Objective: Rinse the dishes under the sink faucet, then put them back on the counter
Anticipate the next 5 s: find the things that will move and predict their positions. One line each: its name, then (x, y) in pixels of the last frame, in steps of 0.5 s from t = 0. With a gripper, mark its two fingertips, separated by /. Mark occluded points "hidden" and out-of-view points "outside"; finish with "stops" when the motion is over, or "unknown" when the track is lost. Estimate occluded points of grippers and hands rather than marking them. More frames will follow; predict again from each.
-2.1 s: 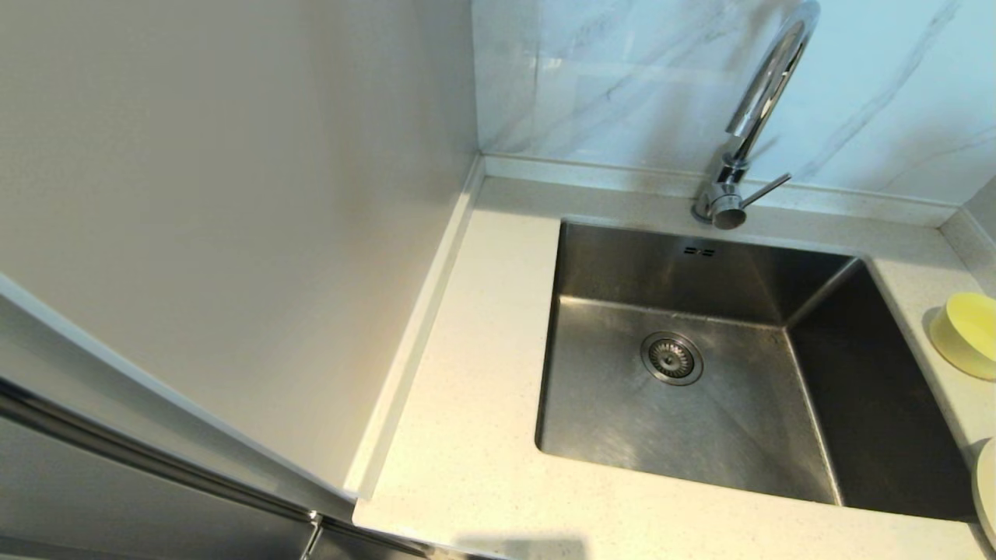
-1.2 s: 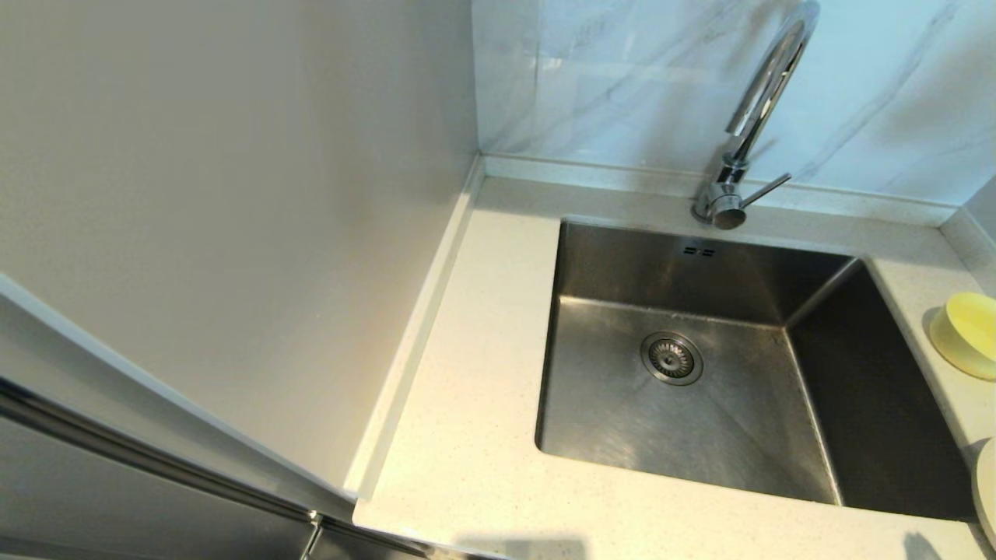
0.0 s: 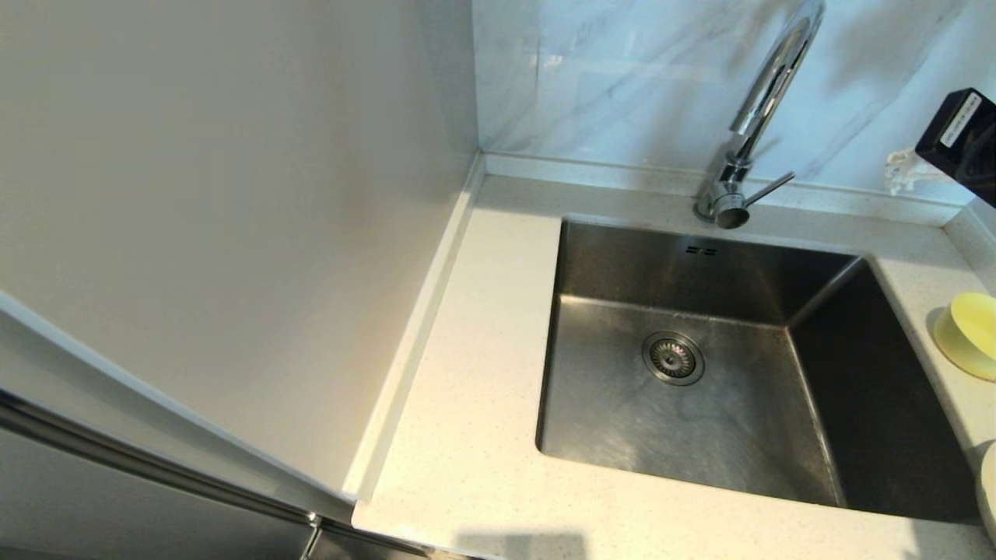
robot's right gripper: (891, 172)/(893, 173) (847, 144)/(849, 145) (812, 158)/(814, 159) (796, 158)/(798, 158) (791, 189)/(793, 190) (869, 173)/(871, 174) outside outside (969, 341)/outside (933, 319)/outside (922, 308)/outside

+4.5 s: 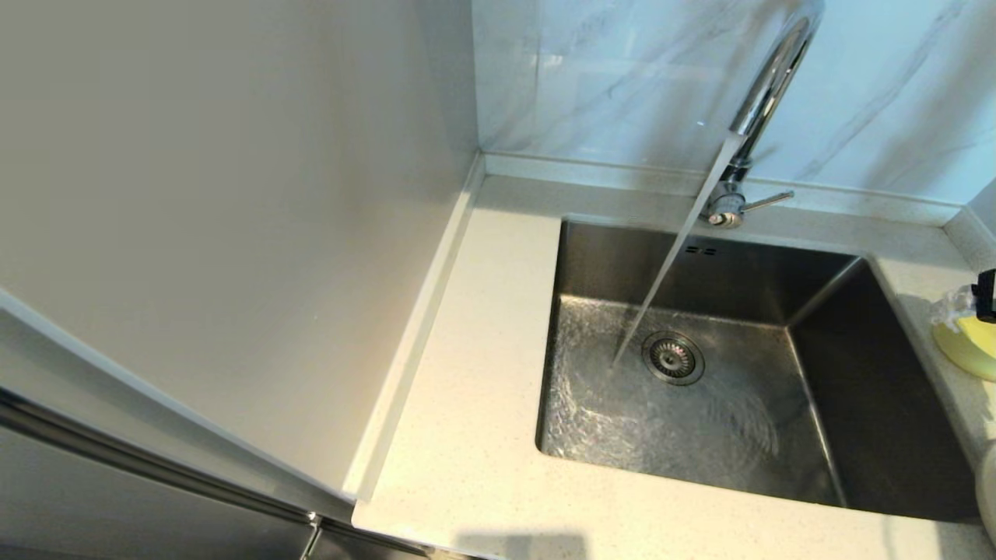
yellow bowl: (971, 334) (974, 336) (978, 337) (958, 328) (912, 317) (848, 310) (763, 289) (699, 279) (677, 278) stops
robot's right gripper: (935, 320)/outside (923, 306)/outside (929, 322)/(980, 331) (925, 335)/(927, 335) (870, 288)/(872, 288) (810, 312)/(812, 312) (740, 275)/(741, 275) (668, 273)/(669, 273) (639, 265)/(641, 265) (634, 264)/(636, 263) (645, 267)/(647, 267)

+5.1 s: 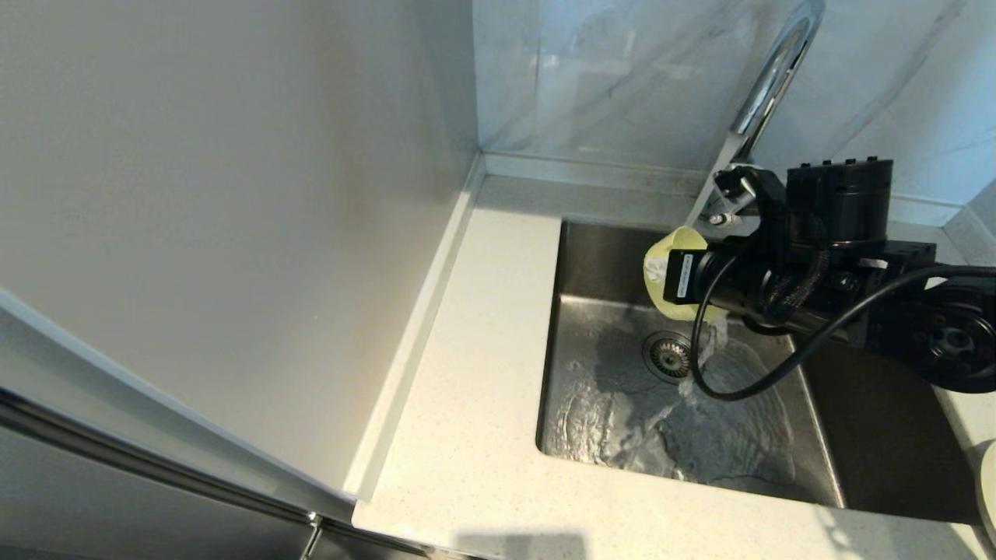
yellow bowl: (685, 275) (764, 244) (843, 212) (870, 196) (872, 200) (903, 232) (933, 263) (956, 288) (961, 299) (966, 311) (964, 315)
robot's right gripper: (655, 267)/(657, 267) (751, 241)/(753, 241) (864, 175)/(864, 177) (887, 135)/(885, 137) (911, 136)/(909, 138) outside (903, 256)/(904, 257) (917, 282)/(919, 282) (919, 305)/(920, 305) (929, 310)/(931, 310) (915, 305)/(955, 304)

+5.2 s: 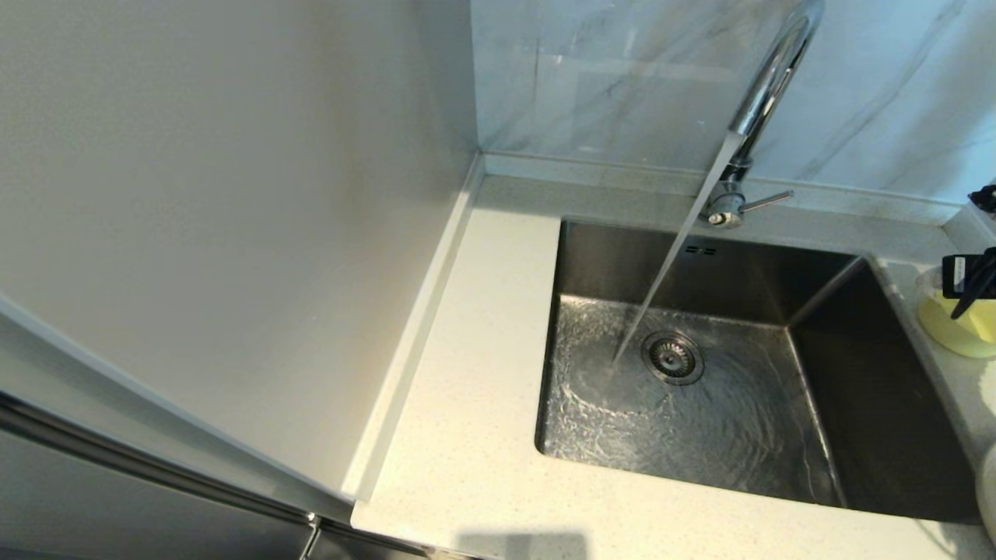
robot's right gripper: (919, 289)/(974, 290) (947, 287)/outside outside outside outside outside outside outside outside outside outside

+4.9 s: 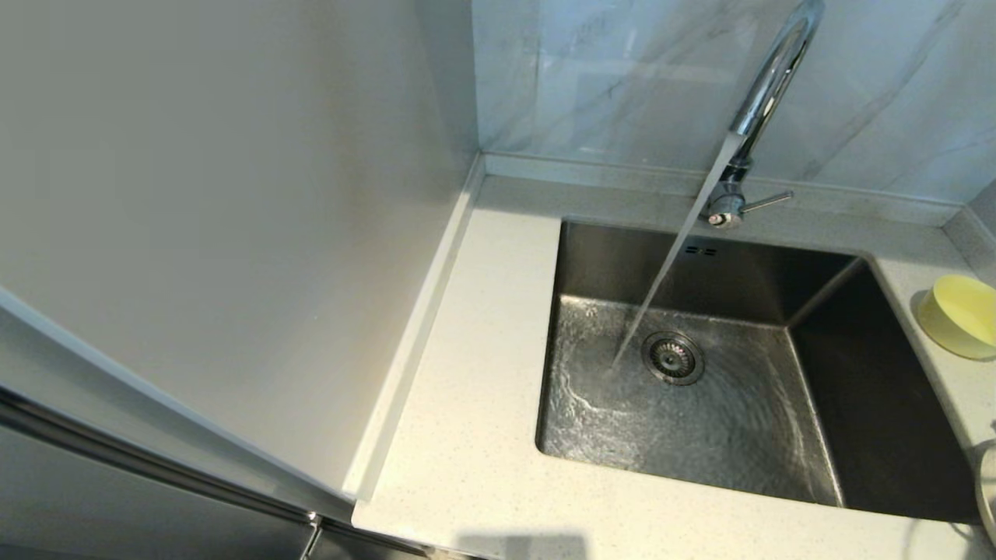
wooden chopstick: hidden (982, 390) (891, 370) (801, 336) (750, 310) (727, 298) (767, 308) (890, 311) hidden hidden hidden
wooden chopstick: hidden (987, 383) (896, 361) (806, 328) (755, 302) (731, 291) (771, 300) (899, 303) hidden hidden hidden
robot's right gripper: outside outside (869, 363)/(878, 360) (773, 319)/(781, 316) (739, 303)/(748, 301) (717, 296)/(725, 294) (743, 302)/(751, 300) (909, 262)/(920, 263) (975, 305)/(989, 306) outside outside

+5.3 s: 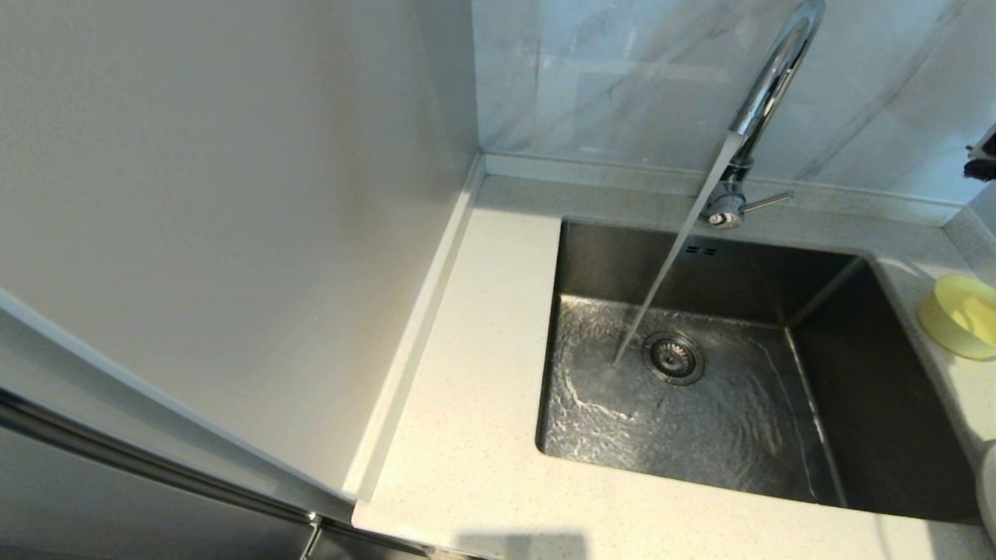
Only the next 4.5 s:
wooden chopstick: hidden (994, 264) (989, 274) (984, 281) (978, 290) (971, 300) stops
wooden chopstick: hidden (994, 257) (993, 268) (990, 276) (989, 282) stops
robot's right gripper: outside outside (994, 298)/outside (991, 310)/outside (988, 313)/outside (963, 323)/outside (969, 303)/outside (990, 312)/outside (987, 478)/outside (958, 522)/outside

